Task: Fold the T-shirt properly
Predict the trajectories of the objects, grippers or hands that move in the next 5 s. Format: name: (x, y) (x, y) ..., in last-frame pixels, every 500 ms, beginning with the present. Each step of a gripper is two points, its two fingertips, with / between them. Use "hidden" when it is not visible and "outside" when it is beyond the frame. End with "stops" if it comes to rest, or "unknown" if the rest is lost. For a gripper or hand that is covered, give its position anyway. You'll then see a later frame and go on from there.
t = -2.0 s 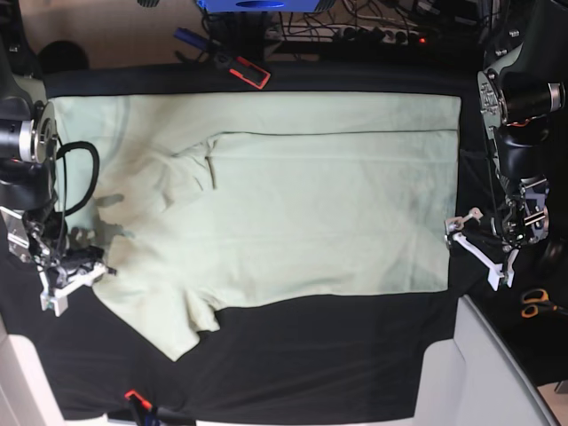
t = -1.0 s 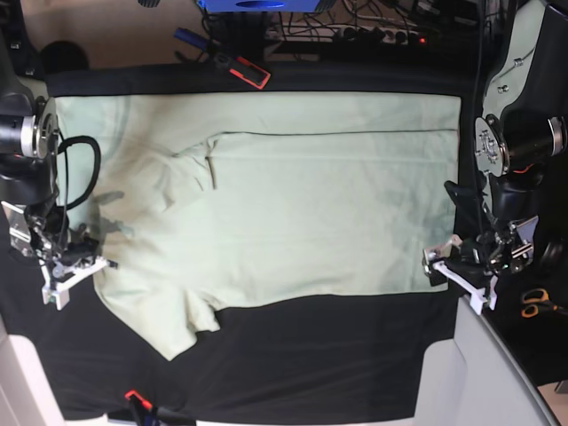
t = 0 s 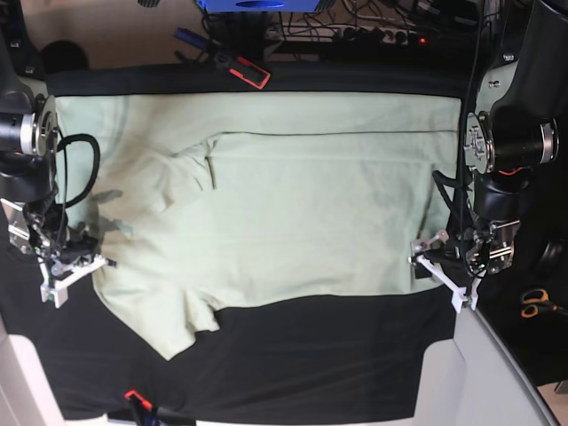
pale green T-shirt: (252, 202) (252, 202) (251, 201) (250, 200) (248, 198) (244, 185) (244, 180) stops
robot's left gripper: (452, 251)/(415, 255) (433, 255)/(432, 255) (435, 247)/(434, 247) (436, 244)/(435, 244) (437, 245)/(436, 244) (441, 209)/(440, 209) (438, 197)/(437, 196) stops
robot's right gripper: (97, 262)/(97, 262) (97, 262)/(96, 262) (97, 267)/(97, 267) (96, 269)/(95, 269) (84, 264)/(84, 264) (74, 235)/(73, 235) (77, 229)/(76, 229) (82, 275)/(58, 260) (117, 279)/(94, 269) (132, 273)/(108, 263) (124, 269)/(99, 264)

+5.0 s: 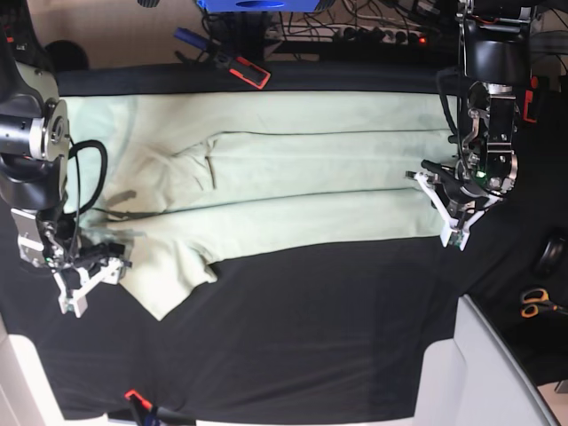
robot's left gripper: (437, 197)/(436, 197) (437, 197)/(435, 197) (437, 197)/(435, 197) (444, 199)/(430, 195) (487, 202)/(458, 201) (475, 223)/(447, 226) (457, 219)/(429, 223) (457, 218)/(430, 223) (441, 224)/(440, 224) (442, 225)/(440, 225) (451, 254)/(449, 254)
robot's right gripper: (124, 269)/(99, 264) (133, 269)/(125, 267) (122, 268)/(122, 268) (121, 269)/(121, 269) (123, 269)/(122, 269) (123, 269)/(122, 269) (123, 269)/(122, 269) (123, 269)/(123, 269) (123, 269)/(122, 269) (120, 281)/(119, 281) (111, 293)/(111, 293)

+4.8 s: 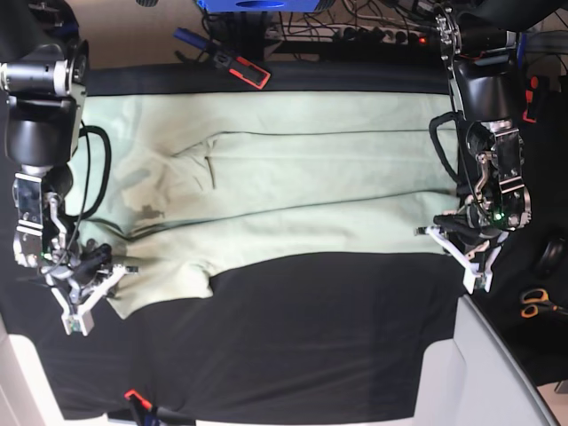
pale green T-shirt: (247, 185) (248, 193) (250, 196) (251, 199) (249, 185) (246, 171) (244, 163) (243, 160) stops
robot's left gripper: (447, 239)/(445, 239) (452, 256)/(450, 256) (458, 267)/(456, 267) (462, 272)/(460, 272) (458, 251)/(456, 251) (443, 206)/(441, 206) (442, 184)/(440, 183) (445, 168)/(443, 168) (446, 165)/(444, 164) (448, 155)/(447, 154) (456, 159)/(445, 154)
robot's right gripper: (115, 288)/(114, 288) (94, 300)/(93, 300) (89, 298)/(89, 298) (86, 316)/(85, 316) (91, 287)/(90, 287) (89, 243)/(88, 243) (86, 201)/(85, 201) (85, 189)/(85, 189) (86, 176)/(86, 176) (93, 173)/(93, 173) (84, 166)/(68, 162)

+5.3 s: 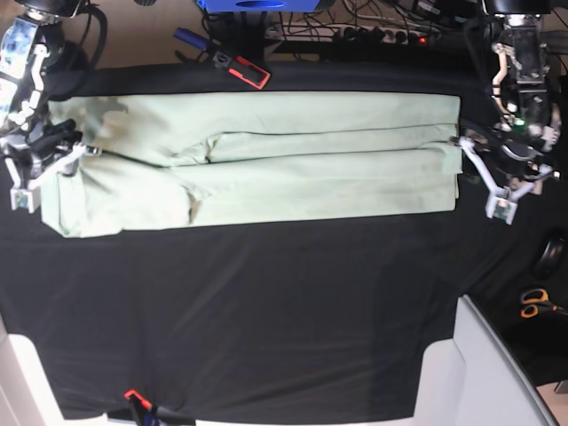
pale green T-shirt: (242, 159) (242, 159) (242, 159) (242, 160) (242, 160) (242, 160) (242, 160) (237, 160) (226, 160) (207, 159) (198, 160)
robot's left gripper: (502, 183)/(472, 173) (446, 169)/(444, 169) (426, 149)/(425, 149) (436, 153)/(436, 153) (506, 132)/(482, 134) (485, 145)/(451, 154) (456, 152)/(418, 157) (430, 149)/(427, 149) (402, 158)/(398, 158) (325, 150)/(321, 147) (291, 162)/(287, 160)
robot's right gripper: (75, 167)/(57, 163) (104, 192)/(88, 190) (105, 185)/(105, 185) (94, 178)/(94, 178) (95, 183)/(85, 183) (118, 154)/(82, 154) stops

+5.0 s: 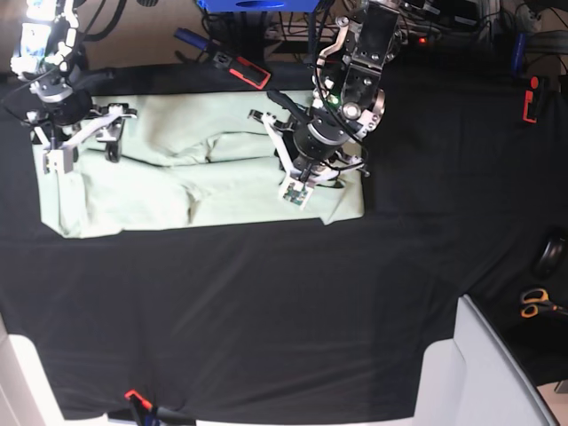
pale green T-shirt: (198, 160) (193, 161) (190, 160) (185, 160) stops
robot's left gripper: (291, 162)/(287, 160) (262, 171)/(258, 169) (257, 166)/(253, 164) (239, 175)/(218, 161) (233, 201)/(200, 176) (408, 179)/(408, 179) (545, 104)/(545, 104) (543, 105)/(543, 105) (543, 106)/(543, 106) (543, 105)/(543, 105) (537, 98)/(536, 98)
robot's right gripper: (118, 156)/(83, 155) (118, 156)/(82, 155) (118, 158)/(83, 157) (118, 158)/(83, 157) (138, 157)/(102, 159) (174, 158)/(154, 164) (299, 141)/(298, 142) (293, 148)/(293, 148) (236, 139)/(236, 139) (186, 151)/(186, 151) (265, 138)/(264, 138)

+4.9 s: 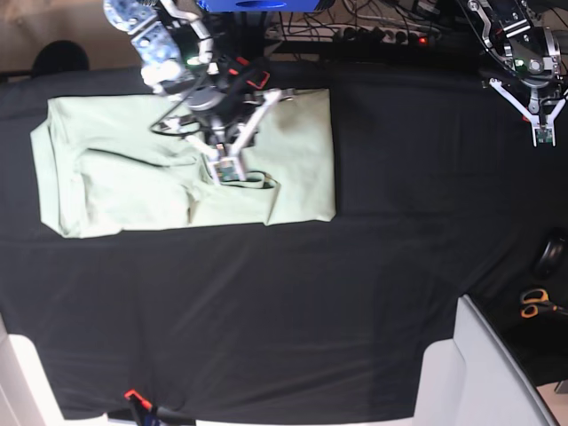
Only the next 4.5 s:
robot's left gripper: (537, 97)/(537, 97) (537, 98)/(537, 98) (537, 98)/(537, 98) (537, 98)/(537, 98) (537, 98)/(537, 98) (538, 97)/(538, 97) (537, 98)/(537, 98) (472, 127)/(472, 127) (528, 125)/(528, 125) (543, 104)/(543, 104)
robot's right gripper: (246, 140)/(246, 140) (252, 132)/(251, 132) (202, 145)/(202, 145) (256, 148)/(255, 148) (239, 160)/(238, 160) (232, 183)/(231, 183) (212, 207)/(211, 207) (162, 186)/(161, 186) (187, 155)/(158, 152) (193, 145)/(165, 142)

